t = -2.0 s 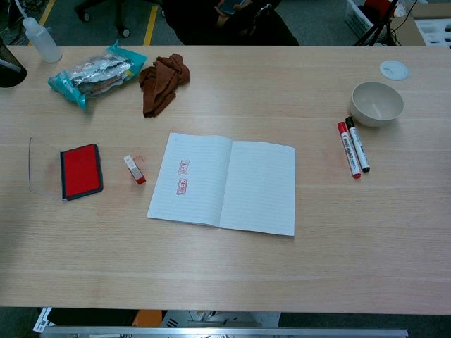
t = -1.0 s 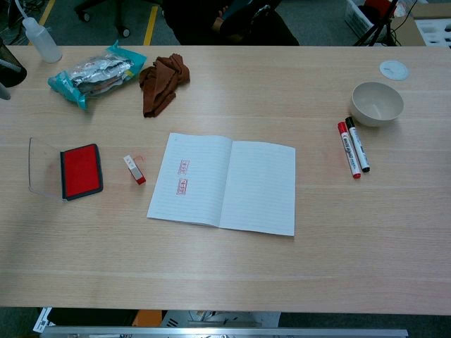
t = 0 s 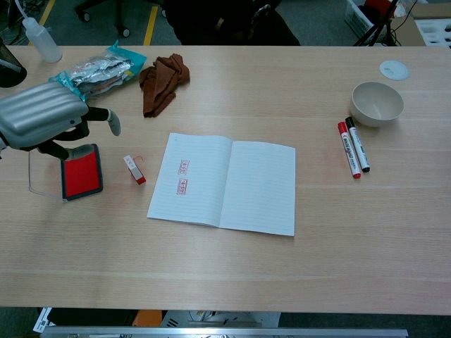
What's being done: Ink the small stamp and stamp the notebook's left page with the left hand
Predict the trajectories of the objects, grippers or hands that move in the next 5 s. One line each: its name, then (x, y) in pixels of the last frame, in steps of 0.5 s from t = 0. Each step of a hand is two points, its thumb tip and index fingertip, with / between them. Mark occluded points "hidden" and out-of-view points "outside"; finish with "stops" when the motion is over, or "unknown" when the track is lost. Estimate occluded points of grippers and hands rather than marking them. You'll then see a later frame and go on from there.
silver five-fingered robot hand: (93, 148)/(117, 134) (105, 157)/(121, 149) (116, 162)/(131, 154) (123, 165)/(139, 157) (123, 168)/(139, 160) (123, 171)/(138, 164) (126, 172)/(139, 166) (128, 173)/(139, 168) stops

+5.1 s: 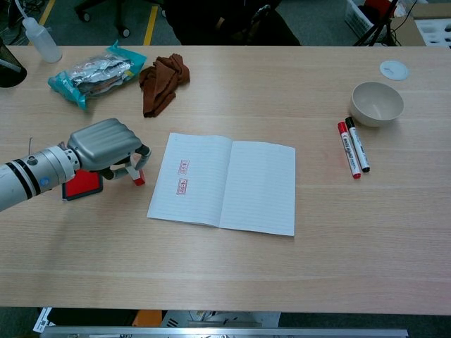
small white and red stamp: (134, 170) (114, 152) (78, 152) (78, 156) (79, 156) (83, 154) (101, 155) (142, 180) (170, 192) (173, 204) (175, 202)
silver five-fingered robot hand: (129, 170)/(137, 169) (109, 150)/(117, 149) (73, 151)/(82, 149) (73, 156)/(81, 154) (75, 156)/(83, 154) (78, 154)/(87, 152) (95, 153)/(104, 151) (135, 177)/(145, 176) (164, 189)/(173, 189) (167, 201)/(175, 202) (169, 201)/(177, 201)

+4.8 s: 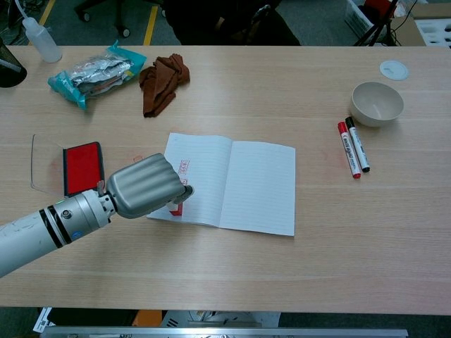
small white and red stamp: (174, 202) (175, 203) (176, 203) (177, 200) (168, 191) (140, 180) (135, 182) stops
silver five-fingered robot hand: (168, 200)/(177, 201) (170, 201)/(178, 202) (171, 202)/(180, 203) (172, 199)/(180, 200) (162, 188)/(171, 188) (134, 180)/(143, 178) (129, 181)/(137, 180) (129, 181)/(138, 180) (128, 182)/(140, 179) (128, 174)/(147, 166) (62, 148)/(80, 125)

